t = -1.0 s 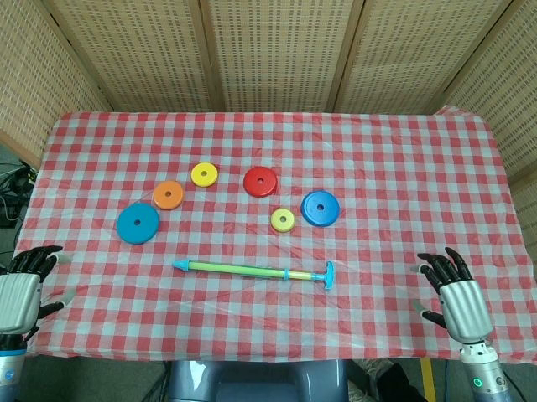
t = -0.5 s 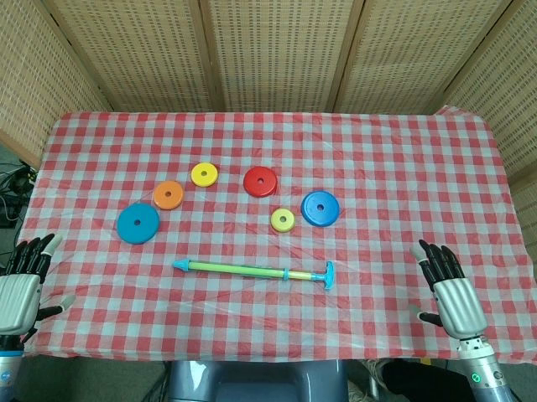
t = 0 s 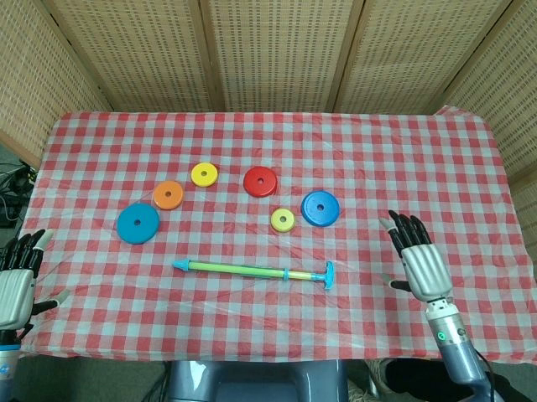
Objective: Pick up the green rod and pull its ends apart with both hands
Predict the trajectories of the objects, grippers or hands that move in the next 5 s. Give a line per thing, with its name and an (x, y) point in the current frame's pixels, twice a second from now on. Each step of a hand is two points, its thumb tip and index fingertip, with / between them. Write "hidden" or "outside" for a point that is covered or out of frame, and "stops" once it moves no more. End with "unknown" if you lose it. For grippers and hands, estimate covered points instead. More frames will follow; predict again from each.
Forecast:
green rod with blue ends: (254, 271) (254, 271) (254, 271) (254, 271) (254, 271) (255, 272) (257, 262) (259, 241) (257, 224) stops
left robot hand: (69, 291)/(53, 230) (64, 285)/(46, 225) (64, 284)/(46, 224) (63, 284)/(44, 224) (63, 284)/(44, 224) (65, 284)/(46, 224) (67, 285)/(50, 226) (73, 275)/(59, 218) (85, 246)/(76, 196) (129, 212)/(129, 179) (157, 209)/(160, 182)
right robot hand: (381, 275)/(379, 219) (338, 266)/(337, 229) (309, 275)/(310, 252) (305, 276)/(305, 259) (309, 280)/(309, 265) (313, 281)/(313, 267) (316, 273)/(317, 261) (318, 256)/(320, 246) (320, 241)/(321, 231) (320, 238)/(321, 226) (320, 237)/(323, 225)

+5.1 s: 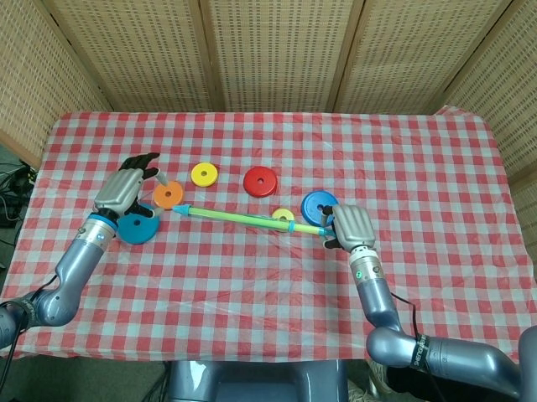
green rod with blue ends: (257, 221) (257, 222) (258, 223) (259, 224) (261, 226) (261, 227) (261, 225) (260, 221) (261, 219) (266, 226) (270, 234)
left robot hand: (162, 209)/(165, 184) (172, 214)/(177, 189) (182, 217)/(189, 193) (190, 223)/(195, 201) (193, 224)/(196, 209) (188, 226)/(189, 211) (177, 227)/(178, 212) (163, 227)/(164, 212) (156, 226)/(156, 212) (157, 228)/(160, 198) (158, 232)/(164, 178)
right robot hand: (321, 237)/(323, 225) (322, 238)/(324, 227) (323, 240)/(325, 229) (325, 242)/(326, 230) (327, 243)/(329, 233) (333, 243)/(335, 232) (343, 239)/(345, 227) (355, 230)/(357, 219) (367, 226)/(369, 215) (371, 234)/(374, 208) (372, 242)/(377, 192)

